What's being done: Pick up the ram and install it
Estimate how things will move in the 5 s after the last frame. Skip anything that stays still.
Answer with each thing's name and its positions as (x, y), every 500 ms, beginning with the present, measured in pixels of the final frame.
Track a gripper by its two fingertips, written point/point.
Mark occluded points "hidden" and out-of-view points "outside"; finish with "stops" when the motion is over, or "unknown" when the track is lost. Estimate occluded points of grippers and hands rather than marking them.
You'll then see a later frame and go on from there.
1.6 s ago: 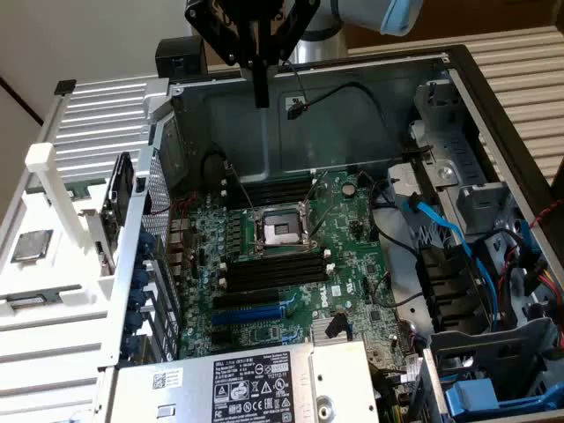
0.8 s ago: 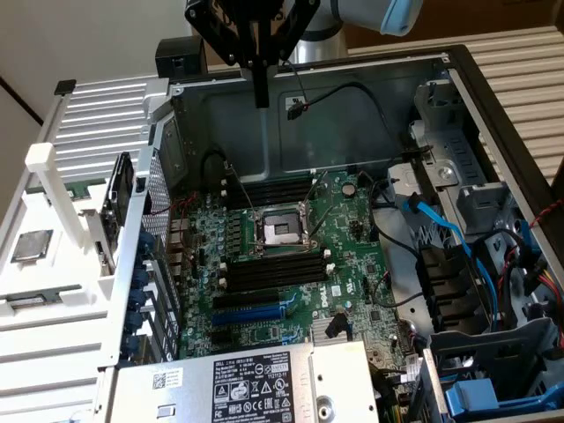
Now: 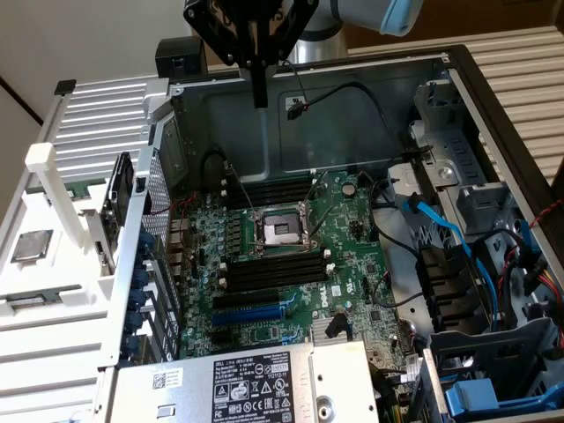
black two-finger gripper: (257, 108)/(264, 107) (231, 110)/(238, 109) (205, 113)/(212, 112) (185, 115)/(192, 114) (164, 117)/(171, 116) (143, 119)/(150, 118) (120, 121)/(127, 121) (97, 124)/(104, 123) (76, 127)/(83, 126) (57, 133)/(64, 132) (39, 138)/(46, 137)

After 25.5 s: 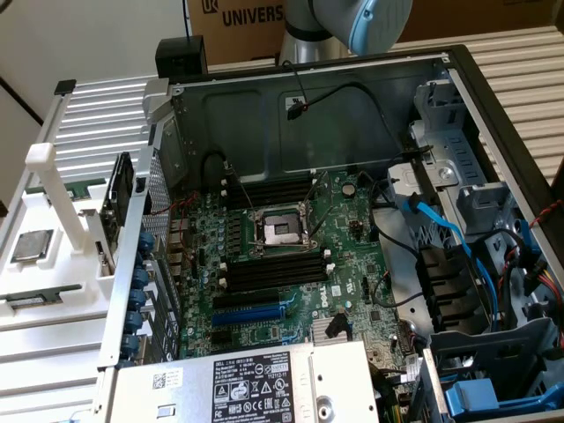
black two-finger gripper: (1, 217)/(4, 212) (1, 222)/(4, 217) (1, 230)/(3, 225) (0, 240)/(3, 235) (4, 252)/(6, 248) (7, 265)/(10, 260) (11, 277)/(13, 273) (15, 285)/(17, 281) (20, 287)/(21, 283) (25, 289)/(26, 285) (30, 291)/(31, 287)

